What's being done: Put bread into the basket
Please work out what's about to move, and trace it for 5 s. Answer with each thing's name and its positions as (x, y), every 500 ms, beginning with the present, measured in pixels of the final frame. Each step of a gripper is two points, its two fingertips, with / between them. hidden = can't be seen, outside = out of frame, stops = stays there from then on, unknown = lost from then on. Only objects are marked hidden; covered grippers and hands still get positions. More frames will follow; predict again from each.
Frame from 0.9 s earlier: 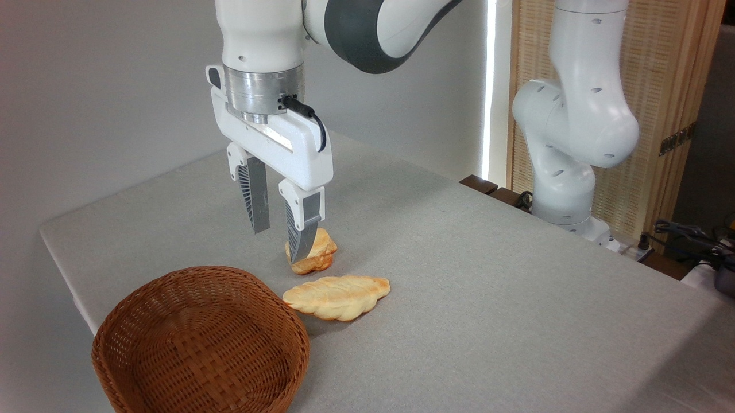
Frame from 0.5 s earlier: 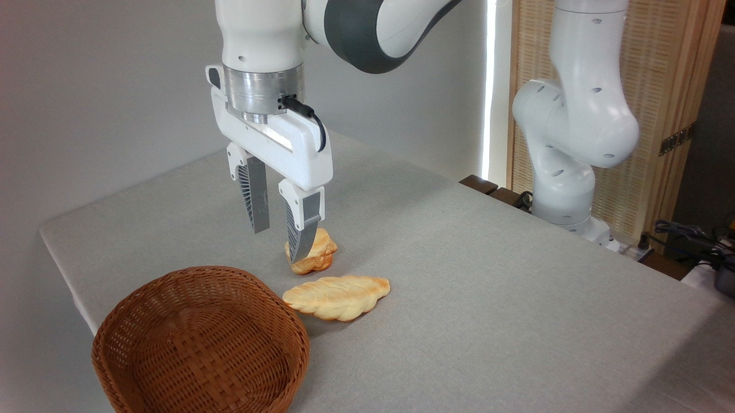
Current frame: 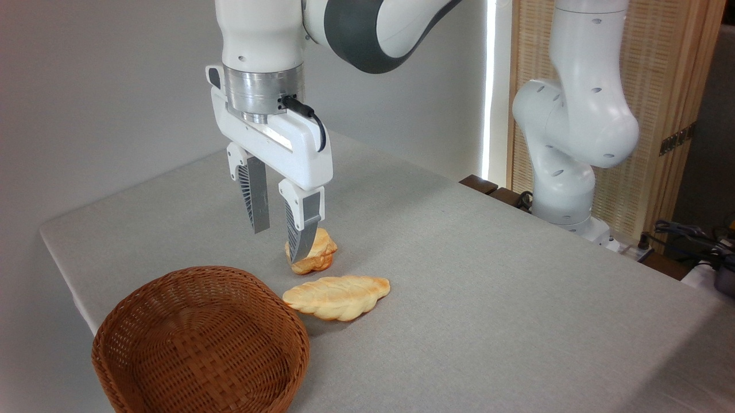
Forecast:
robot gripper: (262, 231)/(299, 262) (262, 231)/(299, 262) (262, 231)/(299, 262) (262, 231)/(299, 262) (262, 231)/(299, 262) (261, 231)/(299, 262) (260, 229)/(296, 260) (267, 228)/(299, 256) (289, 226)/(314, 253) (294, 233)/(318, 259) (298, 239)/(319, 262)

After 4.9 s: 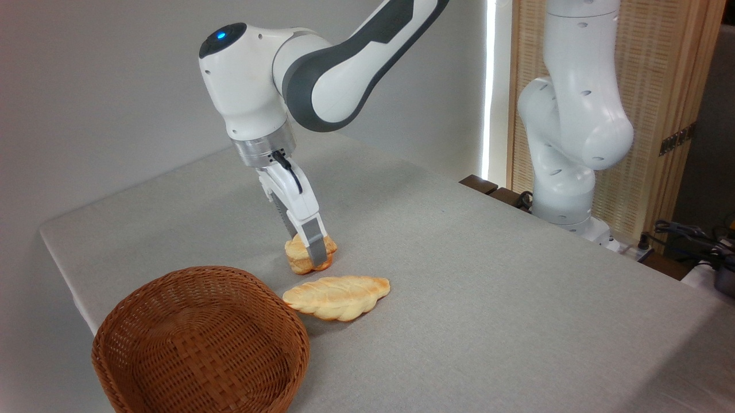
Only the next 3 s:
small round bread bun: (311, 251) (309, 251) (283, 249) (244, 257) (214, 264) (228, 307) (233, 319)
robot gripper: (299, 239)/(320, 263) (295, 239)/(314, 259) (269, 236)/(288, 257) (230, 243)/(253, 267) (199, 247)/(224, 275) (197, 245)/(228, 278) (245, 235)/(277, 266)

